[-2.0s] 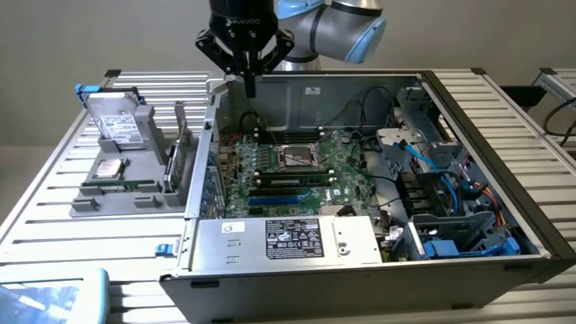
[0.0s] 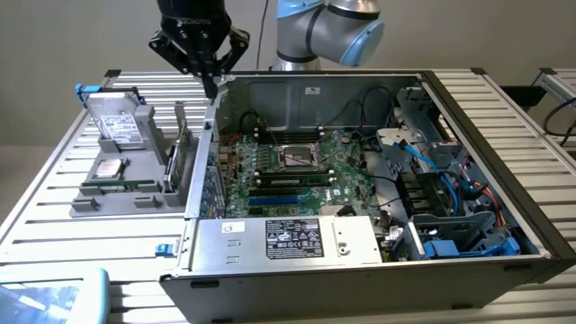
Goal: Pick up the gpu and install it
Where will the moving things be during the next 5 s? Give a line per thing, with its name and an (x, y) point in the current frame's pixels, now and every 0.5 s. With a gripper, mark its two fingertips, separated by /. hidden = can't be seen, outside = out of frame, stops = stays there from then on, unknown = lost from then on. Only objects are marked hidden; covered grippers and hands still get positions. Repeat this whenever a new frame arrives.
gripper: (211, 93)/(211, 93) (196, 94)/(196, 94) (181, 95)/(180, 95) (167, 96)/(166, 96) (157, 98)/(156, 98) (153, 100)/(152, 100) (152, 101)/(151, 101) (152, 101)/(151, 101) (152, 101)/(151, 101) (155, 101)/(148, 101) (162, 100)/(140, 100)

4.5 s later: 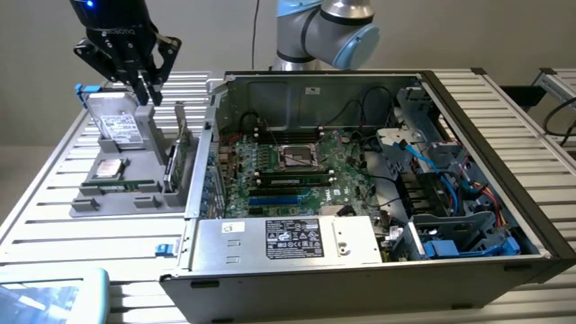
gripper: (155, 101)/(148, 101) (162, 100)/(140, 100) (167, 103)/(138, 103) (168, 108)/(140, 108) (170, 112)/(142, 111) (172, 116)/(144, 116) (172, 120)/(145, 119) (170, 122)/(143, 122) (172, 127)/(145, 126) (173, 131)/(147, 130) (175, 135)/(148, 134)

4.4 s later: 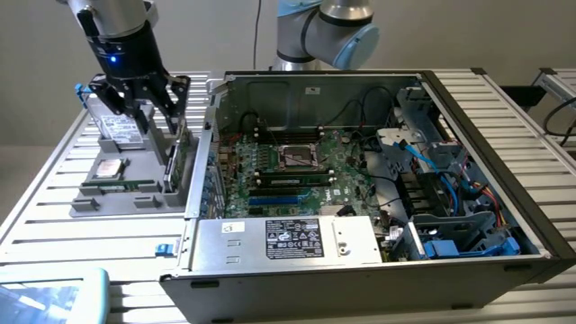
gripper: (173, 130)/(146, 129) (174, 134)/(148, 133) (176, 137)/(150, 135) (176, 139)/(151, 137) (176, 139)/(151, 137) (178, 139)/(153, 138) (178, 143)/(156, 142) (176, 146)/(160, 145) (177, 147)/(161, 147) (180, 150)/(160, 150) (181, 154)/(161, 154)

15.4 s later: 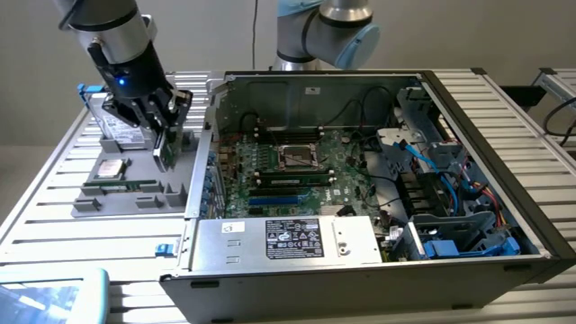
graphics card: (168, 139) (165, 131) (162, 121) (160, 111) (157, 100) (160, 90) (163, 79) (166, 70) (180, 65) (194, 63) (206, 62)
gripper: (172, 137)/(162, 138) (168, 128)/(158, 129) (165, 118)/(154, 119) (161, 107)/(150, 107) (159, 95)/(147, 95) (161, 82)/(149, 82) (163, 72)/(150, 72) (168, 64)/(156, 64) (182, 59)/(169, 59) (198, 57)/(185, 57) (213, 57)/(200, 56)

